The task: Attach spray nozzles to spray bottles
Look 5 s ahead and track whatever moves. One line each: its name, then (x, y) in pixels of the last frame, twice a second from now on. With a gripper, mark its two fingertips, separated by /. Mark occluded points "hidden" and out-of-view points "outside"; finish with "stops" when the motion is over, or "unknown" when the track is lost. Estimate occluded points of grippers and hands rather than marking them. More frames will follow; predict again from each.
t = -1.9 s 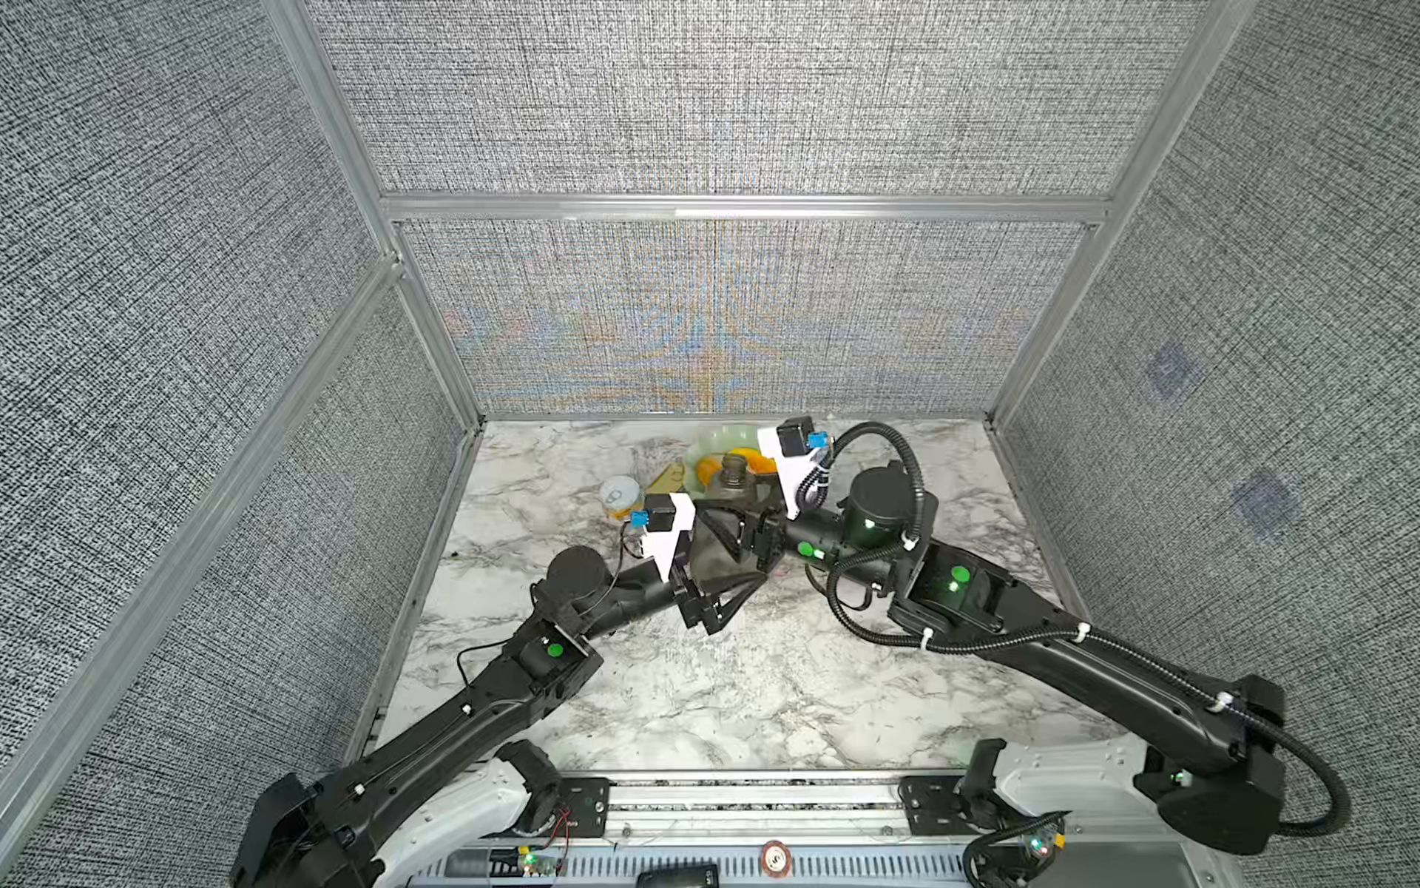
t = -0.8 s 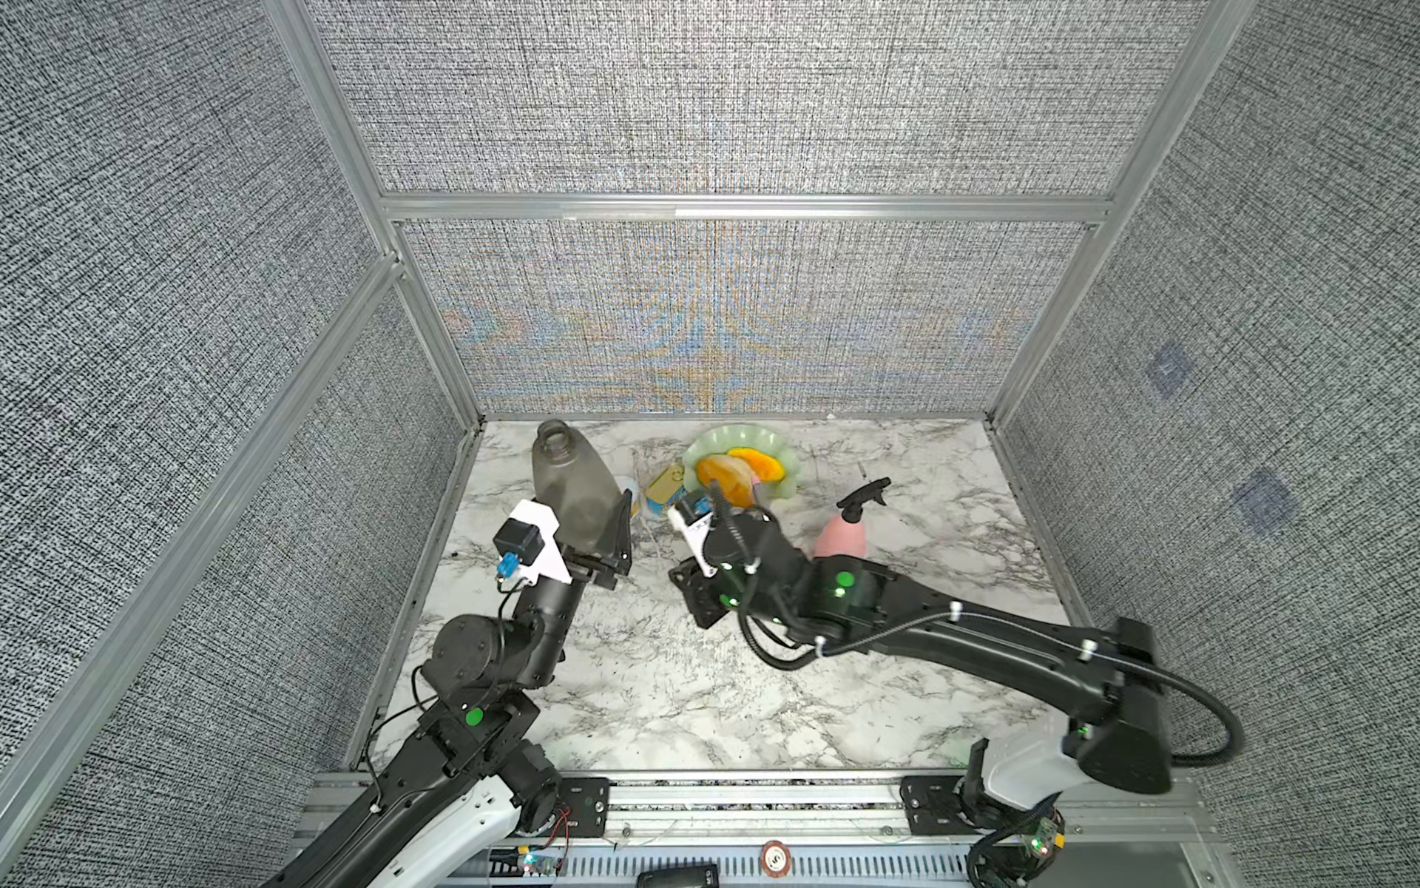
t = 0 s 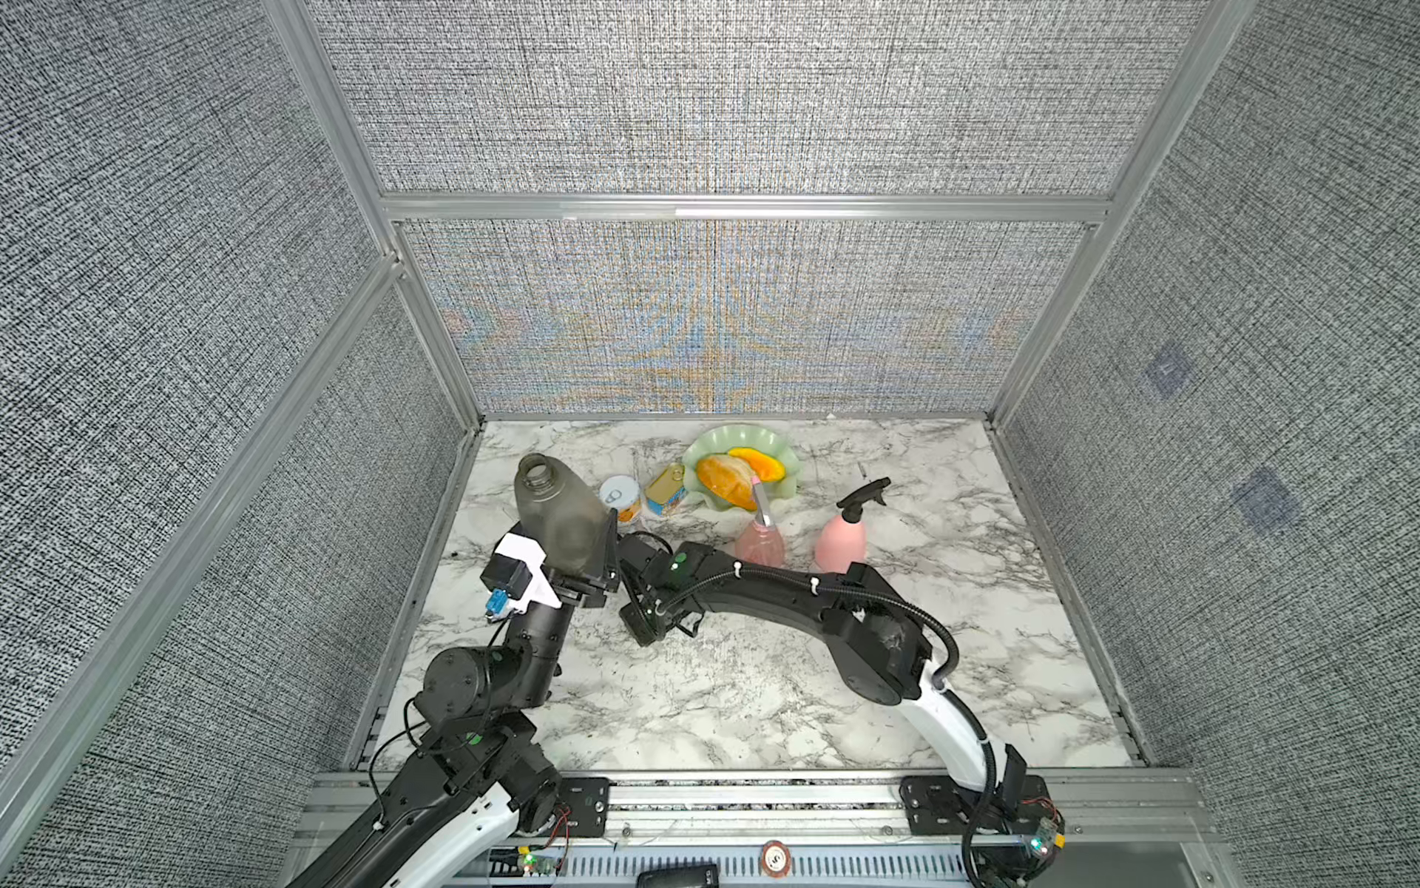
translucent gray bottle: (566, 517) (566, 517) (575, 513) (583, 511) (587, 511) (590, 511) (619, 508) (678, 510) (721, 511) stops
white spray nozzle: hidden hidden hidden hidden hidden hidden hidden hidden (804, 329) (773, 345) (742, 370)
robot's left gripper: (555, 491)/(616, 509) (558, 492)/(618, 509) (566, 491)/(625, 510) (577, 490)/(635, 511) (581, 490)/(638, 513) (584, 490)/(640, 512) (609, 492)/(663, 516) (688, 465)/(733, 504) (714, 490)/(751, 531) stops
robot's right gripper: (639, 629)/(646, 624) (709, 666)/(712, 664) (711, 663)/(740, 644) (699, 636)/(722, 623) (701, 645)/(720, 635) (697, 633)/(711, 627) (702, 562)/(715, 555) (782, 436)/(798, 425) (771, 341)/(790, 326) (754, 347)/(771, 331) (717, 398)/(732, 384)

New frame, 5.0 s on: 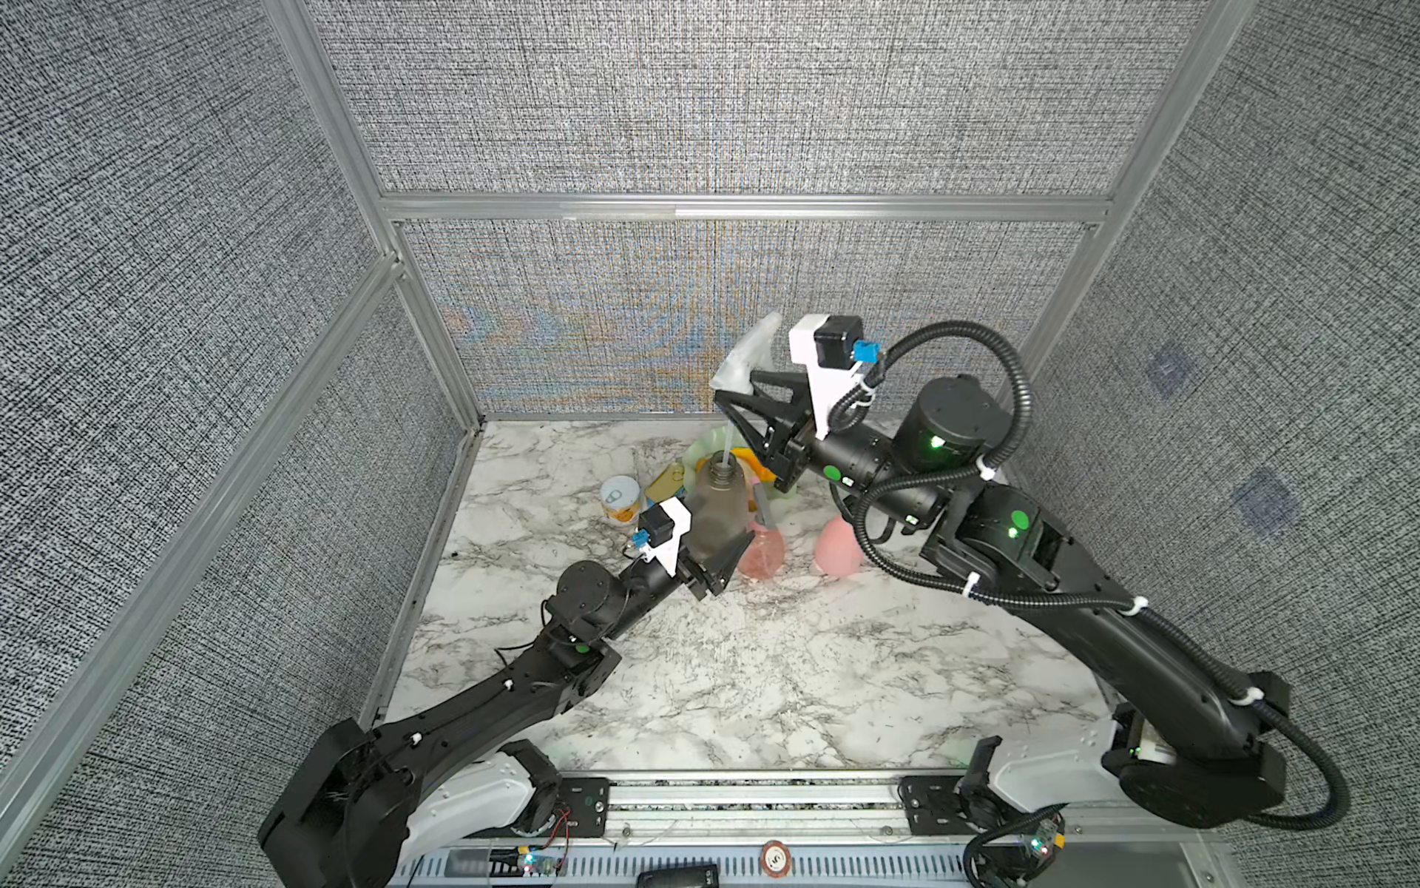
white spray nozzle: (743, 366) (728, 408) (724, 416) (727, 422) (723, 425) (726, 431) (720, 432) (712, 430) (714, 431) (722, 435) (725, 435)
robot's right gripper: (719, 392)/(734, 377) (708, 441)/(721, 427) (702, 450)/(713, 436) (709, 456)/(724, 439) (692, 464)/(709, 443) (693, 486)/(717, 454) (693, 496)/(717, 463) (694, 513)/(717, 479) (715, 569)/(732, 538) (778, 488)/(807, 453) (750, 449)/(762, 416)

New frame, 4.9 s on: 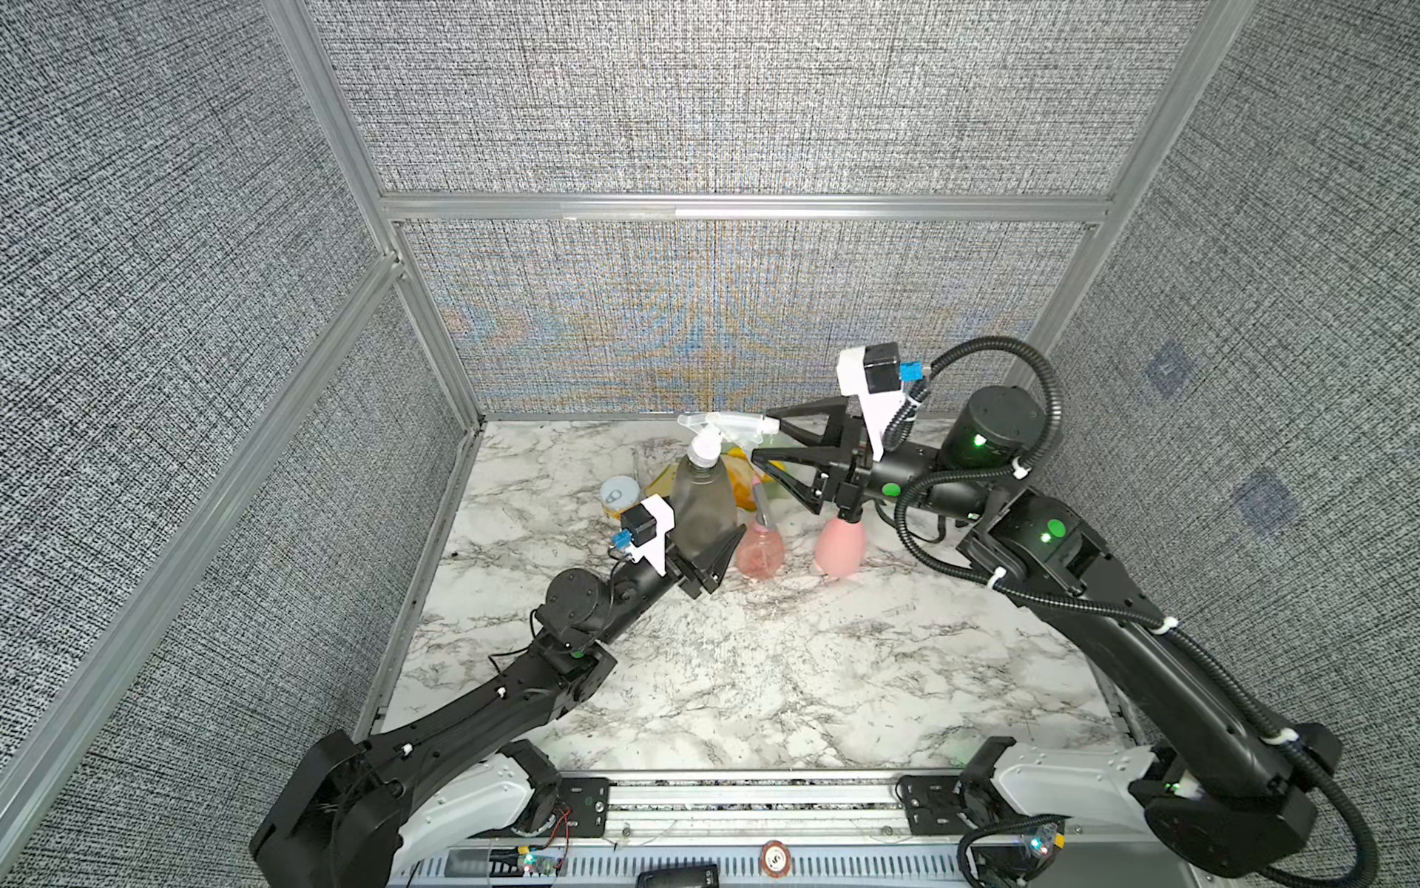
robot's left gripper: (704, 488)/(742, 525) (708, 489)/(746, 526) (710, 489)/(748, 527) (714, 490)/(750, 527) (705, 491)/(744, 524) (696, 487)/(737, 517) (694, 480)/(737, 511) (701, 485)/(741, 517) (715, 490)/(752, 527) (733, 498)/(764, 540) (734, 498)/(765, 540)
robot's right gripper: (753, 453)/(766, 417) (725, 440)/(730, 423) (713, 425)/(717, 415) (712, 419)/(716, 411) (698, 424)/(705, 418) (690, 436)/(715, 427) (688, 438)/(732, 420) (696, 451)/(740, 419) (781, 459)/(798, 438) (748, 479)/(753, 454) (729, 478)/(733, 453)

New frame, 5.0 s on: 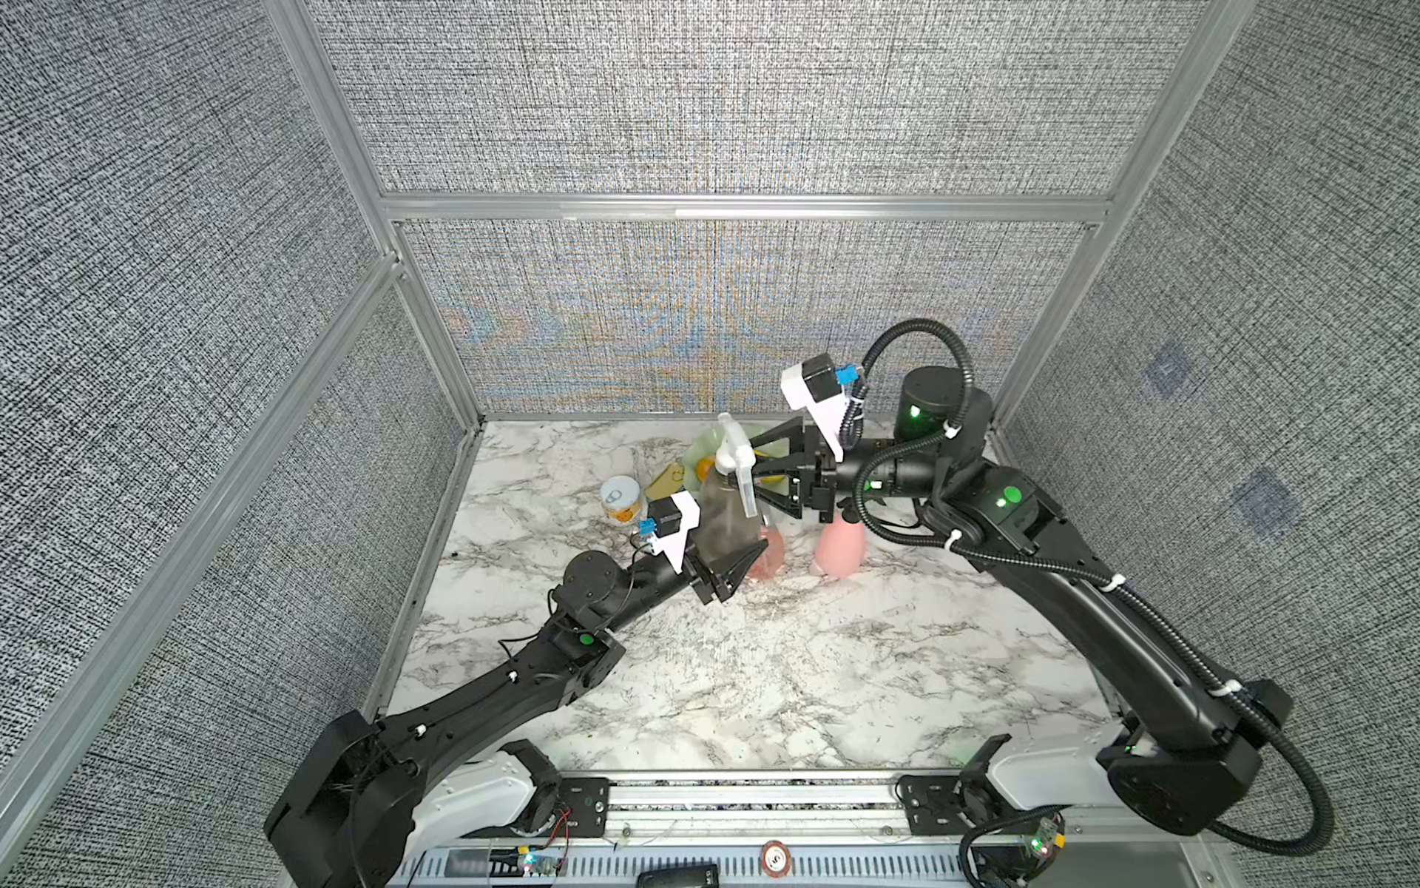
white spray nozzle: (737, 455) (735, 451) (729, 445) (717, 437) (707, 436) (701, 436) (702, 440) (706, 444) stops
robot's left gripper: (734, 498)/(765, 540) (734, 498)/(765, 540) (730, 495)/(763, 536) (712, 491)/(750, 523) (698, 492)/(739, 520) (698, 489)/(739, 519) (698, 484)/(739, 516) (716, 490)/(753, 528) (737, 499)/(767, 542) stops
robot's right gripper: (729, 478)/(733, 453) (723, 474)/(728, 453) (714, 467)/(720, 451) (704, 455)/(719, 445) (693, 450)/(714, 445) (693, 453)/(723, 445) (690, 493)/(732, 472) (747, 508)/(774, 472) (728, 498)/(736, 454) (722, 480)/(727, 448) (716, 468)/(718, 455)

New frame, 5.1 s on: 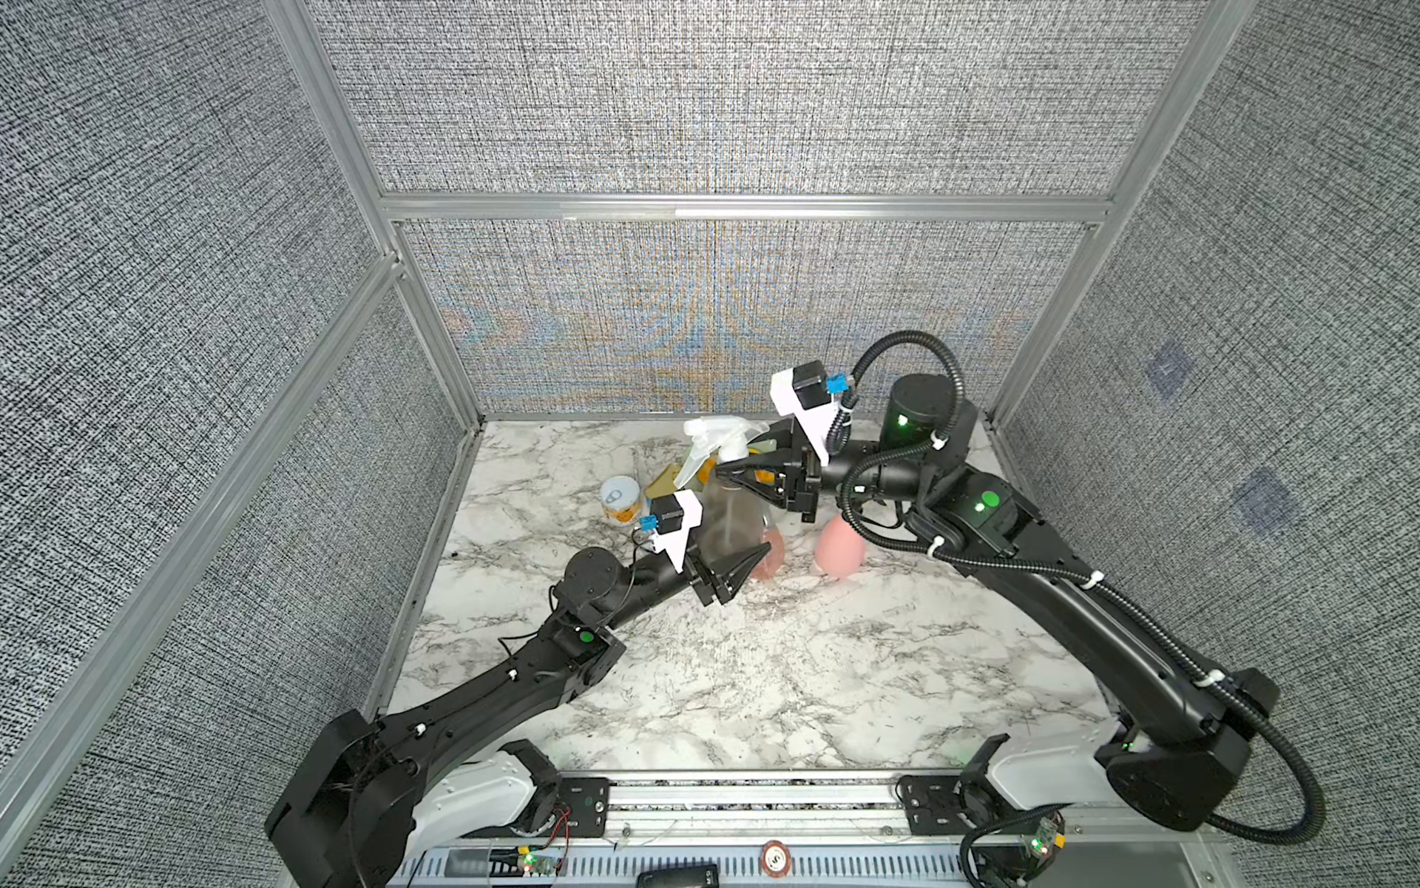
translucent gray bottle: (734, 517) (710, 506) (705, 506) (703, 504) (704, 506) (718, 513) (718, 511) (706, 504) (696, 502) (693, 499) (708, 506)
white spray nozzle: (714, 442) (701, 422) (701, 422) (701, 422) (702, 426) (718, 432) (717, 428) (702, 418) (705, 421) (698, 417) (719, 428)
robot's left gripper: (740, 502)/(769, 545) (715, 494)/(752, 527) (697, 496)/(738, 525) (702, 483)/(743, 517) (706, 485)/(746, 520) (722, 492)/(757, 533) (724, 493)/(758, 534) (702, 482)/(742, 515) (685, 490)/(728, 515) (686, 477)/(730, 505) (707, 485)/(746, 521)
robot's right gripper: (715, 470)/(717, 454) (685, 458)/(700, 446) (684, 454)/(711, 447) (694, 519)/(736, 480) (725, 502)/(745, 466) (713, 484)/(722, 447) (706, 470)/(709, 456) (671, 456)/(684, 443) (678, 446)/(701, 441) (694, 514)/(738, 484) (755, 499)/(775, 468)

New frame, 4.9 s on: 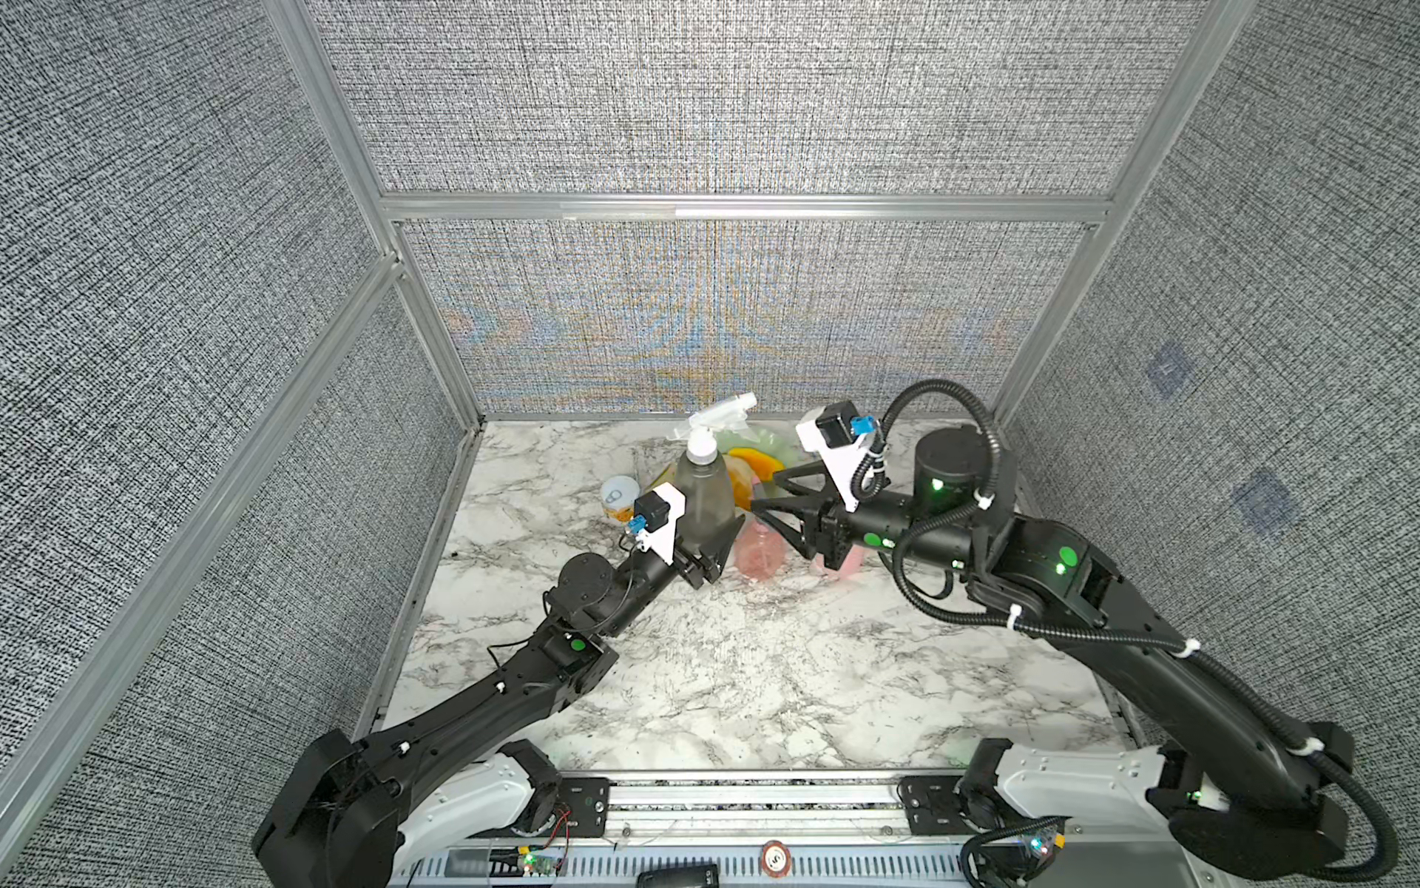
translucent gray bottle: (703, 504) (728, 513) (734, 518) (732, 514) (722, 507) (710, 502) (703, 499) (719, 508) (736, 518) stops
white spray nozzle: (714, 424) (739, 444) (746, 447) (738, 439) (725, 430) (710, 429) (696, 435) (712, 448) (727, 456) (742, 464) (726, 454)
robot's left gripper: (701, 483)/(742, 516) (730, 494)/(763, 536) (741, 500)/(771, 544) (741, 500)/(770, 543) (719, 489)/(756, 522) (694, 484)/(737, 511) (694, 480)/(737, 509) (715, 490)/(752, 525) (742, 503)/(771, 547) stops
robot's right gripper: (752, 504)/(773, 478) (744, 494)/(755, 441) (725, 484)/(730, 444) (721, 472)/(723, 457) (698, 452)/(711, 443) (686, 440)/(706, 436) (679, 509)/(725, 470) (791, 484)/(820, 456) (767, 484)/(770, 450) (732, 483)/(733, 456) (718, 474)/(722, 459)

